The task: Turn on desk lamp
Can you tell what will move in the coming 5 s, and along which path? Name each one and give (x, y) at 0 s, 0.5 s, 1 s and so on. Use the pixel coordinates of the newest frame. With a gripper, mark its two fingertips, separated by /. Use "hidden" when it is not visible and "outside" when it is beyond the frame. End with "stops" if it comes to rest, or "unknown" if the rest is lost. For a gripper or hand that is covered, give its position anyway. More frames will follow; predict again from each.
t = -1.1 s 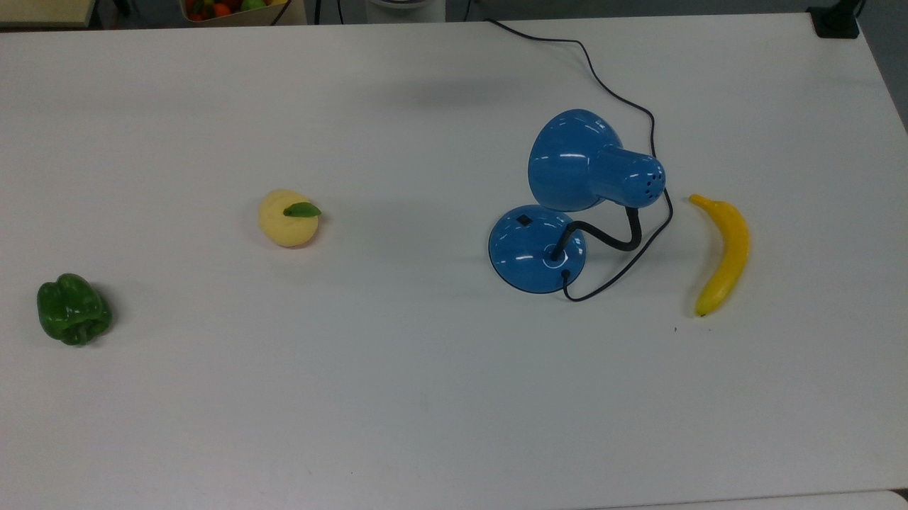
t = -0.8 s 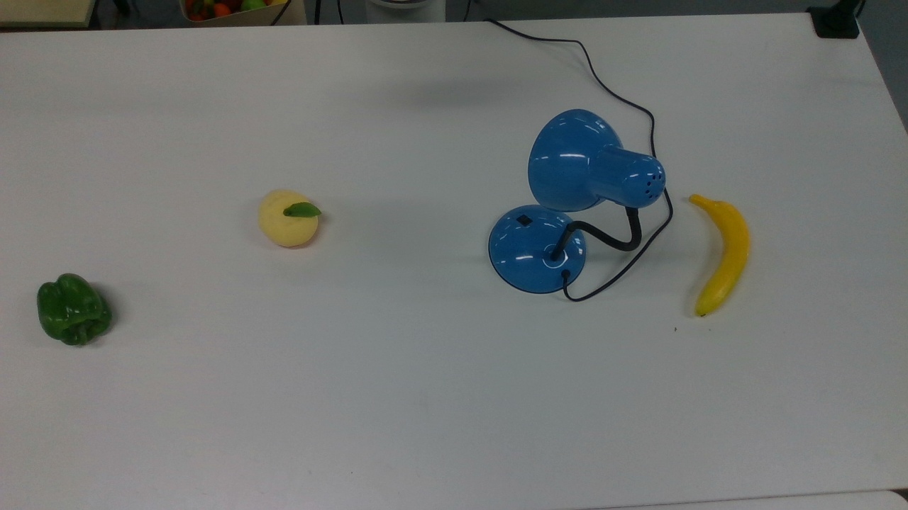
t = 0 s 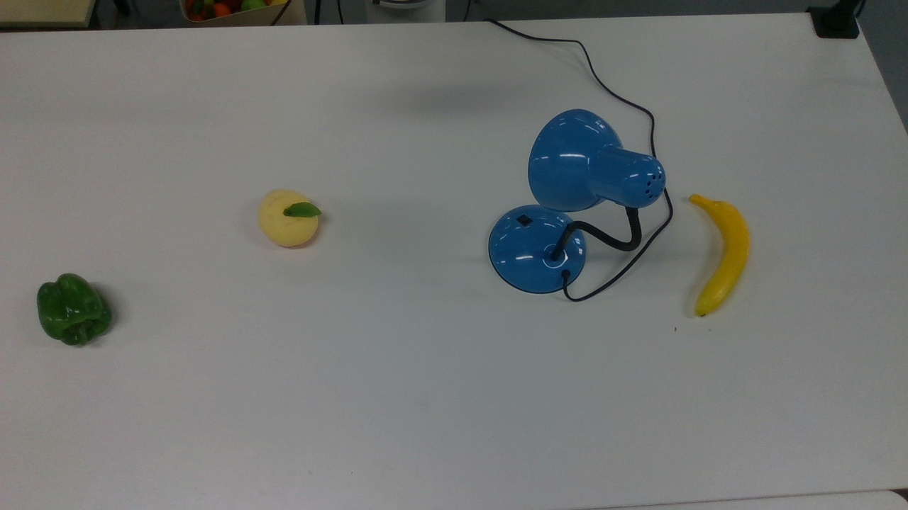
gripper: outside outside/(363, 7) (337, 9)/(338, 9) (378, 70)/(379, 70) (420, 118)/(421, 118) (464, 160)/(464, 160) (499, 197)/(500, 197) (515, 214)/(515, 214) (520, 217)/(520, 217) (527, 222)/(527, 221) (530, 221)/(530, 221)

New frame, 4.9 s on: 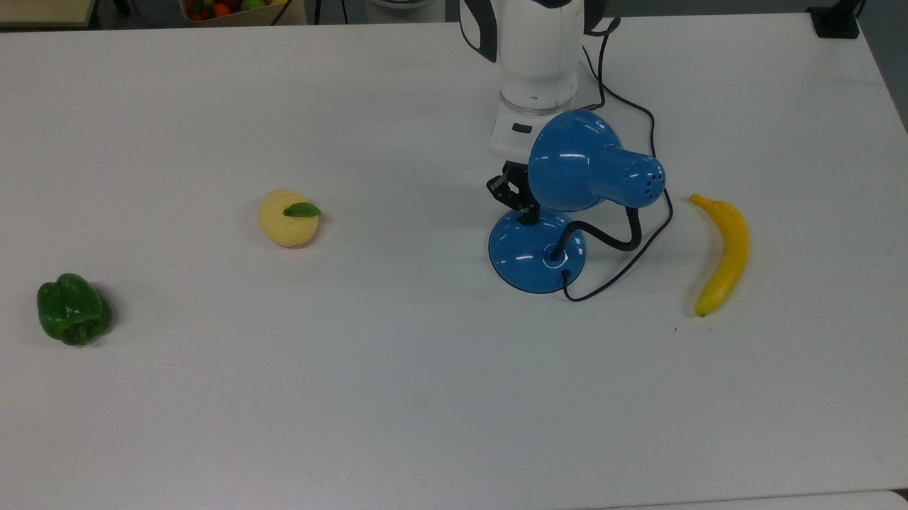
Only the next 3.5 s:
gripper: (530, 221)/(530, 221) (530, 222)/(530, 222) (535, 230)/(535, 230) (524, 216)/(525, 215) (476, 167)/(477, 167) (399, 98)/(399, 98) (340, 28)/(341, 28) (316, 8)/(347, 13)

